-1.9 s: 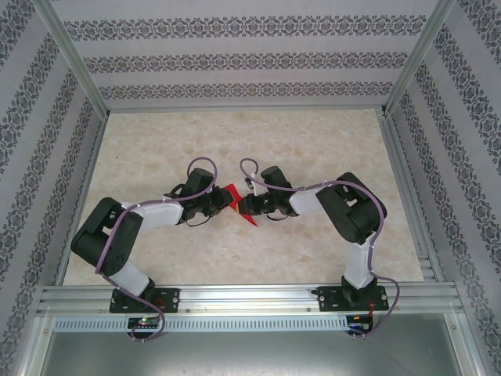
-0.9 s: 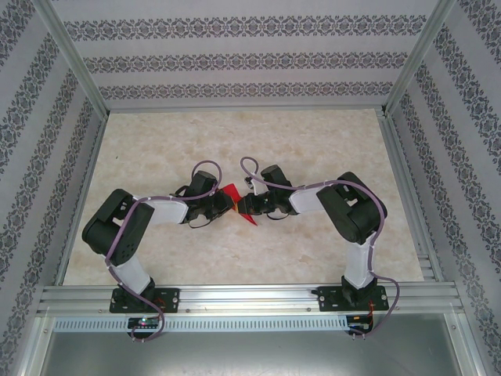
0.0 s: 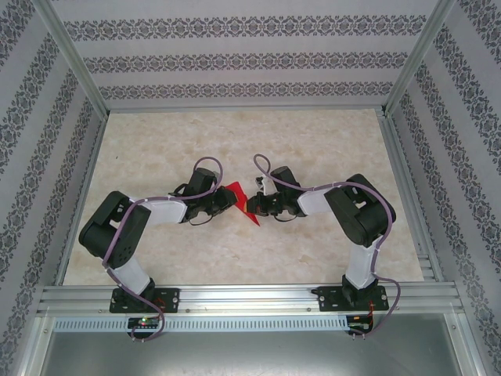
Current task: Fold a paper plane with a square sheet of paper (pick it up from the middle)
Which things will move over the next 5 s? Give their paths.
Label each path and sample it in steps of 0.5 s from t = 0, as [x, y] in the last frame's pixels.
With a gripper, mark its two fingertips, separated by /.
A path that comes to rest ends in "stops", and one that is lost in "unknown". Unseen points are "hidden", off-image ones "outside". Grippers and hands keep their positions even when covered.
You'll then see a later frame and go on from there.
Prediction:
red paper plane: [241, 200] [242, 196] [244, 196] [246, 195] [247, 195] [248, 195] [249, 195] stops
robot's left gripper: [233, 203]/[236, 201] [236, 200]/[239, 198] [239, 199]/[241, 198] [243, 201]/[245, 200] [245, 202]/[247, 200] [246, 198]/[247, 197] [246, 198]/[247, 197] [246, 198]/[247, 197] [246, 198]/[247, 197] [246, 191]/[249, 189] [249, 198]/[252, 197]
robot's right gripper: [244, 210]/[244, 210] [245, 203]/[245, 203] [249, 205]/[249, 205] [251, 206]/[251, 206] [252, 205]/[252, 205] [251, 205]/[252, 206] [251, 204]/[253, 206] [252, 209]/[256, 210] [253, 209]/[255, 210] [255, 207]/[255, 207] [256, 206]/[256, 206]

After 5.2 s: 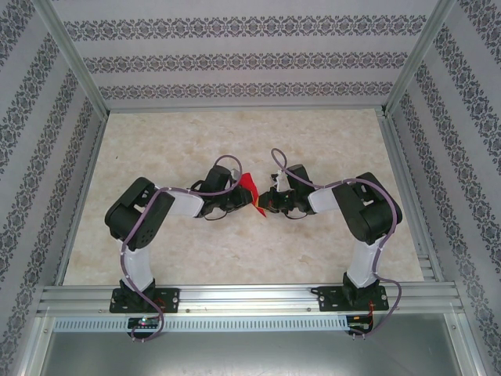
robot's right gripper: [256, 206]/[256, 206] [256, 206]/[256, 206] [255, 205]/[256, 206] [258, 211]/[259, 211] [259, 211]/[261, 212] [261, 214]/[263, 215] [254, 208]/[256, 209] [255, 214]/[256, 215] [263, 225]/[264, 225] [256, 206]/[257, 206] [257, 214]/[257, 214]

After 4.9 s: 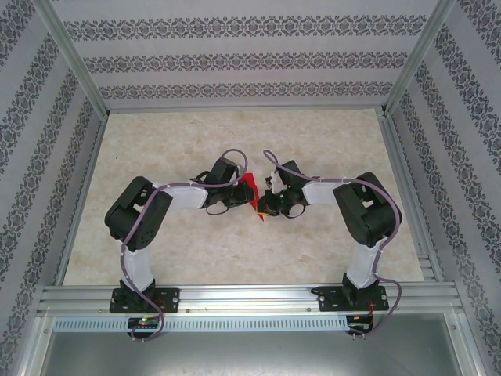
red paper plane: [251, 193] [254, 200] [254, 200] [254, 200] [254, 200] [254, 200] [254, 200] [255, 200] stops
robot's left gripper: [251, 198]/[253, 198] [247, 193]/[249, 192] [247, 197]/[249, 197] [247, 199]/[248, 198] [243, 196]/[245, 195] [243, 195]/[244, 194] [234, 183]/[236, 183] [231, 172]/[234, 172] [250, 197]/[252, 197] [252, 200]/[253, 200] [255, 199]/[257, 199]
robot's right gripper: [256, 213]/[257, 213] [261, 222]/[262, 222] [261, 222]/[262, 222] [261, 222]/[262, 222] [262, 222]/[262, 222] [262, 222]/[262, 222] [262, 222]/[262, 222] [262, 222]/[263, 223] [257, 205]/[259, 206] [257, 213]/[258, 213] [258, 215]/[259, 215]

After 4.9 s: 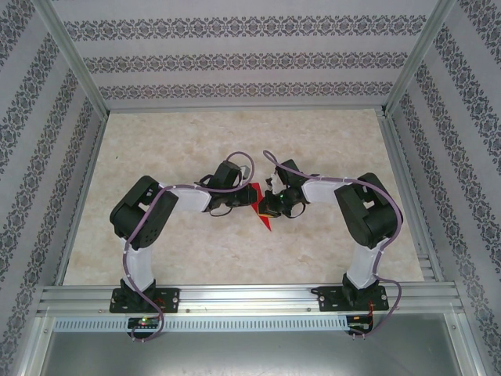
robot's left gripper: [255, 198]/[256, 198] [253, 200]/[254, 200] [245, 190]/[246, 190] [227, 179]/[231, 178] [219, 182]/[235, 177] [249, 199]/[269, 197] [247, 202]/[259, 202] [248, 205]/[248, 205] [254, 189]/[255, 189] [255, 203]/[256, 203] [252, 208]/[252, 207]
robot's right gripper: [258, 215]/[259, 215] [259, 215]/[259, 215] [260, 215]/[260, 215] [259, 213]/[263, 215] [275, 180]/[289, 186] [290, 182]/[307, 192] [291, 186]/[309, 196] [292, 187]/[309, 197] [292, 183]/[306, 194] [271, 203]/[278, 206] [264, 208]/[273, 210]

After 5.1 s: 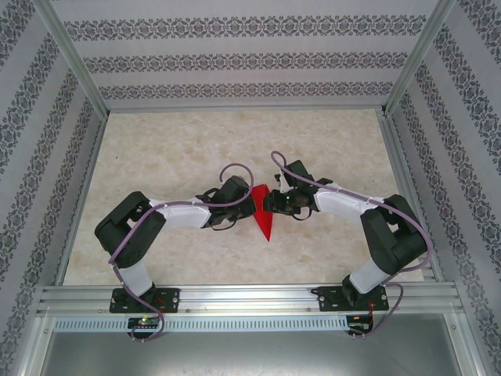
red paper plane: [263, 208] [263, 208] [264, 209] [267, 208] [273, 206] [278, 203] [279, 201] [278, 199] [276, 196] [269, 189] [263, 183]
robot's left gripper: [252, 208]/[252, 207] [252, 208]/[252, 207] [252, 207]/[252, 207] [252, 208]/[253, 208] [253, 208]/[254, 207] [225, 202]/[243, 195] [212, 206]/[235, 197] [211, 208]/[236, 198] [207, 210]/[233, 201] [203, 211]/[229, 202] [202, 212]/[228, 202]
robot's right gripper: [264, 208]/[272, 210] [264, 206]/[272, 207] [262, 215]/[271, 217] [258, 220]/[271, 222] [267, 219]/[269, 219] [279, 209]/[281, 210] [282, 215]/[287, 216] [282, 216]/[287, 216] [276, 197]/[278, 197] [263, 182]/[265, 182] [262, 186]/[265, 186]

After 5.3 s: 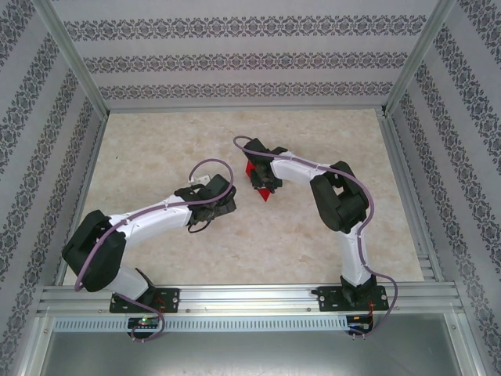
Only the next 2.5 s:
robot's left gripper: [199, 212]/[225, 202] [170, 187]/[197, 175] [127, 195]/[155, 185] [137, 184]/[165, 181] [148, 177]/[175, 177] [150, 171]/[177, 172]
robot's right gripper: [260, 185]/[267, 185] [275, 140]/[301, 147] [346, 166]/[374, 178] [344, 168]/[371, 175] [338, 160]/[365, 166] [334, 162]/[361, 166]

